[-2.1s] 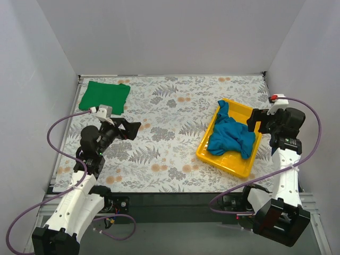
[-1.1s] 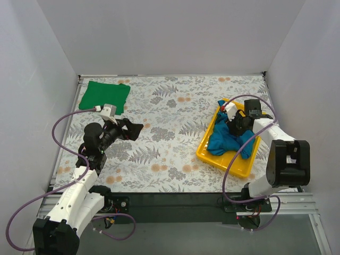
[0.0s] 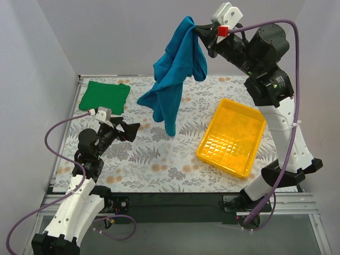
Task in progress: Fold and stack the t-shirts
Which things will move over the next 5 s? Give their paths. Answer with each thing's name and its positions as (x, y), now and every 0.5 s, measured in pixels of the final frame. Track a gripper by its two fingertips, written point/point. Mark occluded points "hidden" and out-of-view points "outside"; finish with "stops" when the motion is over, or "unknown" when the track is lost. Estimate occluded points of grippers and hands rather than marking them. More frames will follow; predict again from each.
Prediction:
teal t-shirt: (175, 77) (176, 126) stops
yellow plastic tray: (232, 138) (232, 138) (232, 138) (232, 138) (233, 138) (237, 128) (243, 110) (257, 98) (259, 97) stops
robot's left gripper: (122, 117)/(139, 123) (121, 116)/(138, 122) (125, 118)/(141, 124) (126, 119)/(142, 125) (127, 120)/(143, 125) (127, 120)/(143, 125) (128, 120)/(144, 126) (129, 121)/(145, 127) (130, 122)/(145, 127) (143, 129)/(154, 131) (159, 127)/(167, 128)
robot's right gripper: (194, 26)/(194, 26) (180, 98)/(189, 79) (220, 138)/(234, 130) (205, 122)/(220, 121) (206, 124)/(221, 124) (215, 127)/(217, 126) (220, 113)/(222, 112) (232, 98)/(234, 98) (231, 94)/(240, 91) (214, 100)/(227, 88) (203, 145)/(208, 130)

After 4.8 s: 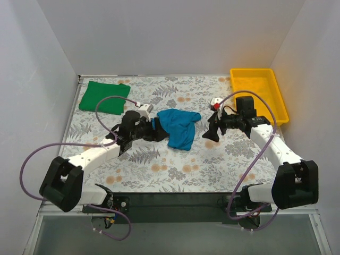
teal t-shirt: (176, 127) (176, 127) (178, 128) (176, 130) (175, 131) (176, 131) (175, 131) (176, 127) (172, 104) (168, 100) (171, 121)
robot's left gripper: (158, 132)/(167, 134) (156, 126)/(164, 127) (160, 126)/(161, 126) (157, 123)/(159, 123) (157, 126)/(159, 126) (156, 125)/(157, 126) (156, 125)/(157, 125) (156, 125)/(157, 125) (145, 104)/(146, 104) (111, 73)/(113, 73) (123, 86)/(125, 86)
robot's right gripper: (202, 135)/(207, 121) (207, 144)/(212, 130) (204, 145)/(208, 132) (173, 123)/(178, 113) (174, 130)/(178, 125) (184, 124)/(187, 120) (185, 126)/(189, 120) (178, 125)/(178, 125) (218, 65)/(218, 65) (255, 37)/(255, 37) (249, 53)/(249, 53)

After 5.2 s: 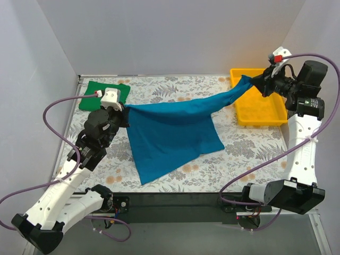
teal t-shirt: (174, 131) (187, 122) (190, 141) (191, 158) (188, 160) stops
robot's left gripper: (127, 106)/(129, 106) (154, 100)/(155, 101) (160, 161)/(161, 161) (152, 162)/(162, 163) (194, 142)/(202, 147) (195, 140)/(201, 145) (196, 139)/(202, 143) (198, 140)/(200, 141) (199, 139)/(200, 140) (198, 136)/(202, 139) (198, 134)/(204, 139)
robot's right gripper: (251, 79)/(251, 79) (245, 75)/(245, 75) (237, 153)/(237, 153) (234, 158)/(239, 145) (231, 143)/(237, 138) (235, 139)/(241, 136) stops

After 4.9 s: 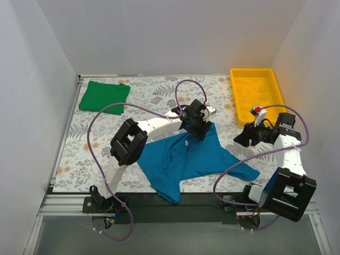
teal t-shirt: (188, 160) (188, 160) (188, 160) (187, 159) (174, 152) (159, 146) (151, 145) (148, 146) (149, 146) (151, 149) (148, 150)
robot's left gripper: (197, 135)/(203, 139) (198, 137)/(203, 141) (200, 140)/(201, 140) (199, 129)/(200, 130) (175, 120)/(176, 120) (135, 108)/(136, 108) (129, 111)/(130, 111) (126, 115)/(128, 115) (126, 116)/(127, 116) (135, 122)/(136, 122) (125, 122)/(126, 122)
robot's right gripper: (234, 139)/(240, 135) (234, 139)/(240, 135) (234, 139)/(240, 135) (234, 140)/(240, 136) (232, 134)/(238, 130) (211, 136)/(215, 131) (180, 150)/(182, 142) (174, 147)/(177, 142) (178, 140)/(179, 138) (199, 155)/(200, 151) (171, 153)/(172, 145)

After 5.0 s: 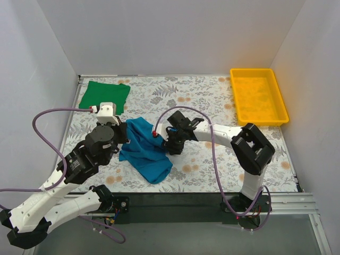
teal t-shirt: (147, 150) (149, 150) (149, 150) (149, 150) (149, 150) (156, 129) (162, 110) (161, 104) (174, 107) (194, 120) (188, 143)
robot's left gripper: (125, 122)/(126, 122) (124, 124)/(126, 124) (124, 124)/(125, 124) (125, 125)/(126, 125) (124, 126)/(126, 125) (123, 120)/(124, 120) (74, 77)/(76, 77) (40, 83)/(42, 82) (59, 95)/(60, 95) (82, 99)/(83, 99) (116, 110)/(117, 110)
robot's right gripper: (171, 154)/(172, 146) (172, 147)/(172, 146) (171, 149)/(172, 145) (169, 147)/(170, 144) (173, 144)/(173, 144) (199, 123)/(199, 123) (240, 51)/(240, 51) (280, 37)/(280, 37) (300, 38)/(300, 38) (290, 44)/(290, 44) (226, 91)/(226, 91)

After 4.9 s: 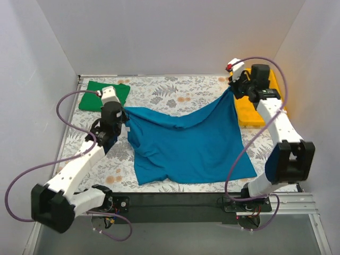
teal t-shirt: (189, 145) (181, 136) (181, 136) (181, 136) (181, 136) (181, 136) (180, 135) (178, 133) stops
robot's left gripper: (120, 110)/(122, 109) (124, 110)/(125, 109) (117, 100)/(127, 97) (151, 94)/(158, 93) (155, 98)/(161, 98) (160, 101)/(161, 101) (147, 91)/(148, 91) (138, 81)/(140, 81) (135, 79)/(144, 75) (119, 112)/(131, 104) (130, 162)/(139, 152)
robot's right gripper: (230, 88)/(230, 88) (224, 85)/(224, 85) (215, 91)/(227, 81) (200, 138)/(203, 129) (204, 135)/(207, 127) (208, 132)/(211, 125) (209, 132)/(212, 125) (210, 132)/(213, 126) (213, 135)/(218, 128) (222, 163)/(222, 150) (222, 165)/(222, 152)

